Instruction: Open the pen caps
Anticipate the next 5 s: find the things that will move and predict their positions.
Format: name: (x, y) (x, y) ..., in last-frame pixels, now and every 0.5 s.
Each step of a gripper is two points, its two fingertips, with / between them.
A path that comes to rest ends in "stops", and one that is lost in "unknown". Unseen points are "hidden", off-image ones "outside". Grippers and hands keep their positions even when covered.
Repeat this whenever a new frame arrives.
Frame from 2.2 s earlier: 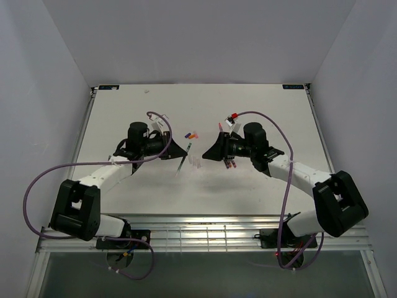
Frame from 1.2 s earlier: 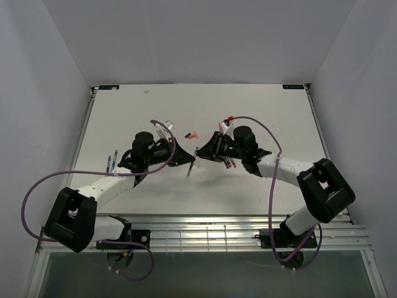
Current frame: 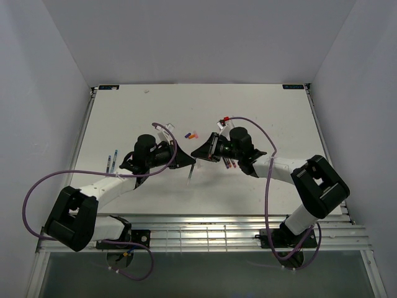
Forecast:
green pen: (192, 168) (193, 168) (194, 168) (194, 168) (194, 168) (196, 152) (204, 125) (223, 135) (244, 150) (246, 159) (244, 160)
clear pen cap: (188, 183) (188, 183) (188, 183) (189, 183) (189, 183) (190, 186) (190, 190) (186, 174) (181, 154) (186, 155) (187, 158)
robot's left gripper: (195, 161)/(196, 161) (191, 169)/(195, 169) (189, 177)/(192, 177) (190, 179)/(193, 179) (190, 182)/(192, 182) (192, 182)/(193, 182) (190, 196)/(191, 196) (190, 168)/(192, 167) (180, 155)/(182, 155) (184, 155)/(186, 154) (185, 157)/(187, 156)
robot's right gripper: (192, 154)/(192, 154) (192, 155)/(192, 155) (193, 155)/(193, 155) (193, 155)/(193, 155) (193, 154)/(194, 154) (194, 153)/(195, 153) (206, 100)/(207, 101) (230, 123)/(230, 123) (241, 139)/(241, 139) (242, 149)/(243, 149) (240, 151)/(241, 151)

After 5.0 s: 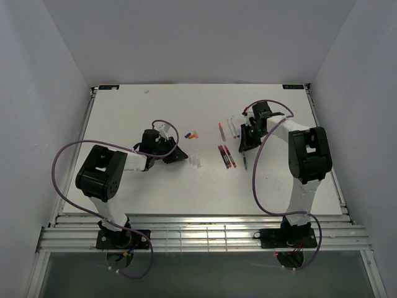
green pen: (244, 160) (240, 160) (237, 159) (235, 158) (235, 158) (235, 158) (235, 158) (235, 158) (235, 158) (235, 158) hidden
light blue pen: hidden hidden hidden (114, 163) (114, 163) (114, 163) (114, 163) (114, 164) (120, 163) (135, 162) (166, 156)
clear pen cap: hidden hidden hidden (111, 176) (111, 176) (111, 176) (111, 176) (112, 176) (120, 175) (135, 174) (164, 171)
robot's left gripper: (185, 157)/(187, 156) (184, 158)/(187, 157) (178, 153)/(181, 152) (140, 138)/(145, 135) (116, 147)/(122, 145) (112, 153)/(119, 151) (110, 155)/(117, 152) (112, 155)/(119, 152) (118, 153)/(119, 153) (133, 150)/(134, 149) (177, 147)/(177, 147)
robot's right gripper: (240, 151)/(241, 151) (237, 149)/(239, 149) (234, 150)/(237, 150) (223, 155)/(226, 154) (222, 171)/(225, 169) (222, 174)/(225, 172) (222, 173)/(225, 171) (222, 172)/(225, 170) (223, 170)/(227, 168) (225, 172)/(229, 170) (211, 162)/(216, 160)

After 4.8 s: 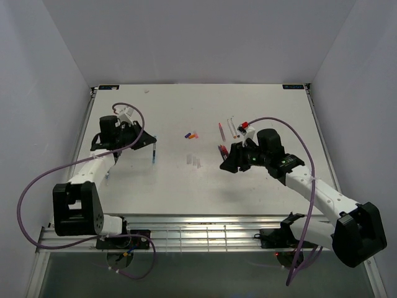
light blue pen: (154, 152) (179, 161) (188, 167) (188, 167) (193, 166) (196, 158) stops
clear pen cap: (153, 166) (176, 176) (185, 183) (186, 182) (190, 180) (191, 173) stops
robot's left gripper: (155, 140)/(155, 139) (185, 149)/(186, 149) (191, 152)/(191, 152) (191, 152)/(193, 152) (186, 156)/(189, 156) (194, 173)/(197, 174) (191, 170)/(195, 171) (185, 169)/(191, 171) (189, 166)/(194, 168) (191, 169)/(196, 171) (196, 174)/(197, 174)
robot's right gripper: (220, 166)/(227, 164) (198, 165)/(203, 163) (186, 165)/(190, 164) (186, 164)/(186, 164) (192, 165)/(192, 165) (193, 155)/(193, 155) (195, 155)/(195, 155) (195, 158)/(195, 158) (195, 159)/(195, 159) (195, 159)/(195, 159) (194, 156)/(194, 156)

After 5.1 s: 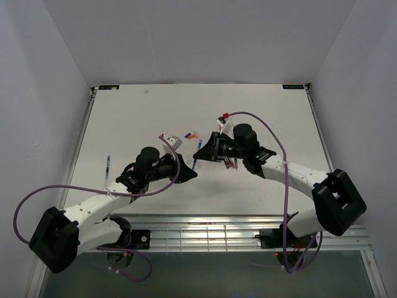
light blue pen: (196, 157) (218, 99) (227, 129) (238, 152) (240, 155) (236, 155) stops
clear pen cap: (192, 173) (190, 184) (190, 171) (182, 154) (185, 160) stops
robot's left gripper: (196, 173)/(197, 174) (192, 187)/(194, 187) (193, 169)/(195, 169) (178, 152)/(180, 152) (185, 160)/(187, 159) (184, 158)/(188, 157) (173, 145)/(178, 144) (125, 146)/(133, 144) (106, 159)/(122, 154) (100, 168)/(114, 162) (108, 162)/(109, 162)
robot's right gripper: (194, 156)/(194, 156) (214, 100)/(214, 100) (227, 130)/(227, 130) (237, 153)/(237, 153) (239, 156)/(239, 156) (236, 155)/(239, 155) (236, 150)/(241, 150) (222, 168)/(227, 167) (218, 181)/(223, 178) stops

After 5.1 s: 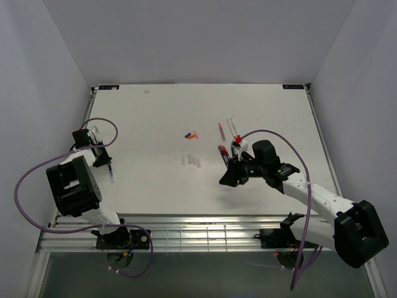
dark blue pen: (110, 168) (135, 154) (167, 163) (176, 167) (181, 170) (188, 171) (191, 169) (192, 166) (191, 165) (191, 160) (200, 147)
clear pen cap: (112, 179) (136, 168) (165, 178) (174, 183) (178, 186) (184, 186) (187, 185) (188, 182) (187, 182) (188, 176) (190, 168)
robot's left gripper: (109, 161)/(110, 161) (129, 144)/(130, 144) (171, 158)/(172, 158) (179, 161)/(179, 160) (182, 162)/(182, 162) (181, 159)/(184, 159) (180, 168)/(184, 170) (184, 174)/(186, 177) (190, 180)/(191, 182) (191, 181)/(191, 181) (191, 185)/(192, 185)
robot's right gripper: (219, 182)/(224, 179) (218, 177)/(224, 174) (196, 174)/(201, 171) (177, 175)/(182, 172) (174, 173)/(176, 172) (181, 175)/(181, 174) (189, 167)/(189, 167) (189, 167)/(189, 166) (186, 166)/(186, 166) (186, 165)/(186, 164) (195, 120)/(195, 120)

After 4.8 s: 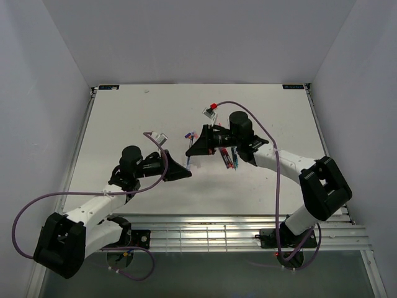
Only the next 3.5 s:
dark blue pen: (190, 151) (217, 139) (241, 141) (248, 150) (246, 153) (242, 153) (240, 154) (238, 155)
clear pen cap: (188, 169) (193, 166) (188, 162) stops
robot's left gripper: (192, 174)/(192, 174) (193, 179)/(193, 179) (188, 157)/(189, 157) (184, 162)/(184, 162) (182, 160)/(185, 160) (182, 160)/(187, 158) (180, 161)/(186, 159) (172, 162)/(186, 158)
robot's right gripper: (186, 152)/(186, 152) (211, 126)/(211, 126) (239, 145)/(239, 146) (245, 155)/(246, 155) (244, 155)/(245, 155) (241, 155)/(242, 155) (239, 152)/(245, 154) (242, 154)/(257, 156)

